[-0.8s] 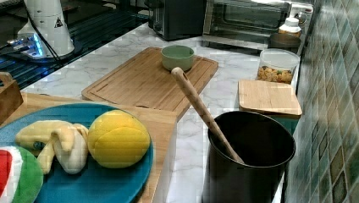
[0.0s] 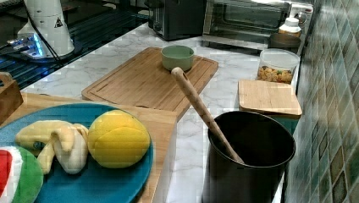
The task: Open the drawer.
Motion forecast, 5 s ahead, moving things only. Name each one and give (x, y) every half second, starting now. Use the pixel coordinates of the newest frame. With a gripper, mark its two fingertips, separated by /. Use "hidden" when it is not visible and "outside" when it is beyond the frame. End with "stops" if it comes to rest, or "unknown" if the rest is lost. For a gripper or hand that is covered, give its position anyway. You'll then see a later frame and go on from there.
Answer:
robot gripper: outside outside (130, 54)/(144, 43) (126, 63)/(139, 50) (118, 77)/(131, 63) (111, 91)/(124, 76) (104, 101)/(118, 86) (99, 105)/(116, 94) (94, 109)/(113, 101) (96, 106)/(114, 99) (111, 87)/(125, 81)

